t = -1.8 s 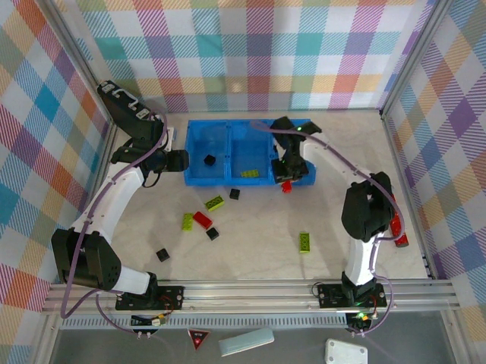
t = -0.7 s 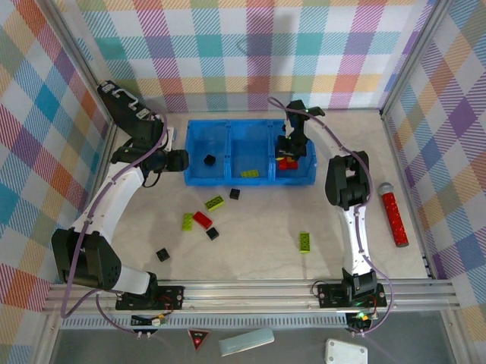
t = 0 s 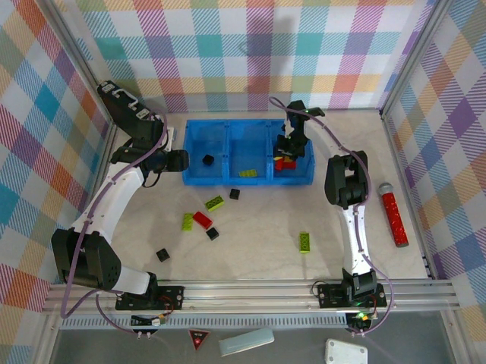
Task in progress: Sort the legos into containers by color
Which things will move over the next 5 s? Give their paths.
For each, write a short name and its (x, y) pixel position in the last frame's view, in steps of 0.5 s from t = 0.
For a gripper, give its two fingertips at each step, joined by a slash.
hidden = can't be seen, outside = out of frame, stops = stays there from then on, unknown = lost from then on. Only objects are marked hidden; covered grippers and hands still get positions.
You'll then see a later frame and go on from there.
robot's left gripper: (167, 160)/(183, 160) (167, 160)/(183, 160) (167, 160)/(183, 160) (167, 160)/(183, 160) (167, 160)/(183, 160) (170, 163)/(185, 162) (173, 185)/(189, 181) (181, 208)/(196, 201) (192, 221)/(207, 213) (198, 223)/(209, 217) (202, 220)/(210, 216)
robot's right gripper: (276, 159)/(282, 160) (273, 156)/(278, 158) (270, 152)/(277, 155) (270, 153)/(278, 156) (276, 155)/(284, 158) (275, 170)/(284, 173) (277, 174)/(286, 176) (278, 176)/(287, 178) (279, 180)/(288, 182) stops

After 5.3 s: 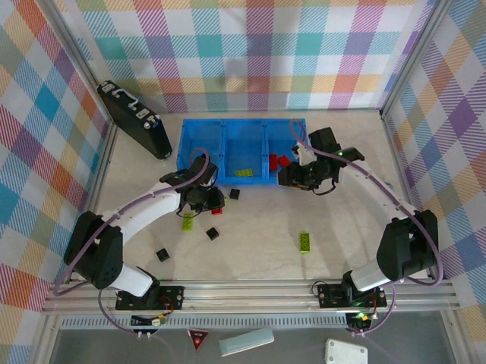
red lego brick: (216, 207) (229, 193) hidden hidden hidden hidden hidden (278, 155) (279, 142) stops
robot's left gripper: (213, 205)/(220, 204) (226, 190)/(231, 194) (229, 197)/(232, 204) (229, 200)/(231, 207) (228, 200)/(231, 207) (227, 196)/(232, 209) (226, 196)/(231, 209) (225, 195)/(230, 208) stops
robot's right gripper: (278, 183)/(286, 185) (268, 190)/(277, 192) (251, 196)/(260, 198) (233, 200)/(242, 202) (230, 202)/(236, 204) (232, 201)/(237, 203) (255, 181)/(261, 182) (283, 145)/(289, 145) (278, 137)/(285, 138) (274, 142)/(281, 144) (277, 140)/(286, 143)

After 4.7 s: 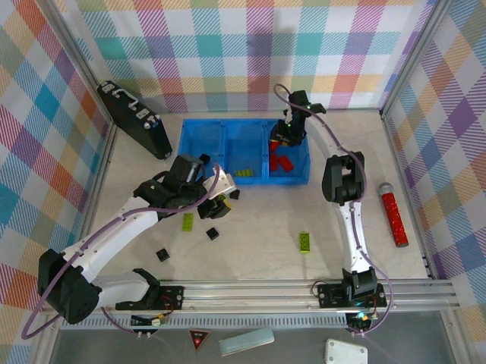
robot's left gripper: (224, 193)/(230, 206) (221, 190)/(229, 204) (208, 173)/(222, 186) (204, 178)/(220, 187) (196, 196)/(213, 199) (193, 221)/(212, 219) (203, 232)/(221, 229) (206, 236)/(219, 234) (208, 236)/(217, 235) (210, 231)/(219, 230) (212, 208)/(222, 207)
robot's right gripper: (274, 140)/(282, 143) (278, 139)/(288, 142) (280, 137)/(291, 140) (285, 151)/(296, 154) (289, 160)/(299, 163) (288, 165)/(299, 168) (288, 166)/(299, 169) (289, 163)/(300, 166) (290, 165)/(300, 168) (290, 167)/(300, 170) (294, 172)/(304, 174)

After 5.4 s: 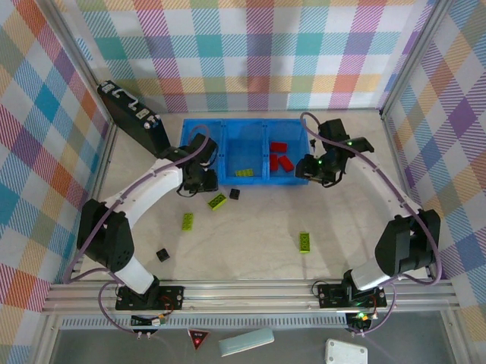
robot's left gripper: (201, 188)/(211, 187) (196, 169)/(206, 168) (194, 161)/(203, 161) (189, 163)/(198, 163) (189, 165)/(199, 166) (189, 167)/(200, 168) (191, 161)/(203, 161) (176, 167)/(189, 167) (163, 169)/(178, 169) stops
robot's right gripper: (299, 175)/(309, 178) (302, 179)/(313, 182) (306, 181)/(316, 184) (305, 180)/(316, 184) (305, 181)/(316, 184) (304, 181)/(315, 184) (301, 185)/(311, 188) (297, 201)/(308, 203) (294, 227)/(307, 229) (298, 242)/(312, 244) (298, 242)/(311, 243)

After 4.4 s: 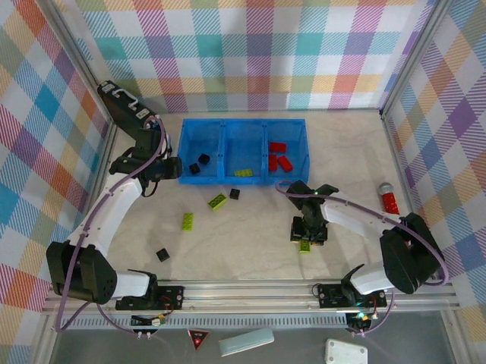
lime green lego brick: (305, 242) (305, 242) (305, 242) (295, 228) (285, 213) (273, 198) (251, 179) (237, 166) (235, 161) stops
robot's right gripper: (297, 241)/(311, 243) (298, 241)/(310, 243) (299, 243)/(310, 244) (299, 242)/(309, 243) (288, 222)/(298, 223) (265, 194)/(274, 195) (243, 173)/(251, 173) (235, 164)/(242, 164) (233, 160)/(240, 160) stops

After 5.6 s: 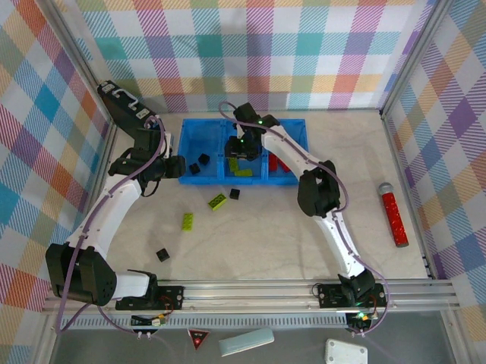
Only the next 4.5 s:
small black lego brick: (163, 255) (163, 255) (163, 255) (163, 255) (163, 255) (163, 255) (163, 254) (165, 241) hidden hidden
robot's left gripper: (165, 165)/(180, 165) (164, 169)/(178, 168) (158, 201)/(173, 197) (150, 235)/(167, 225) (153, 252)/(169, 240) (158, 257)/(170, 248) (159, 258)/(168, 252) (163, 247)/(171, 242) (168, 213)/(177, 209) (183, 187)/(192, 185)
robot's right gripper: (228, 157)/(237, 157) (235, 166)/(245, 166) (244, 181)/(254, 181) (249, 192)/(258, 192) (252, 192)/(261, 191) (253, 194)/(262, 194) (254, 194)/(263, 194) (258, 195)/(266, 195) (264, 198)/(273, 198) (272, 198)/(282, 199)

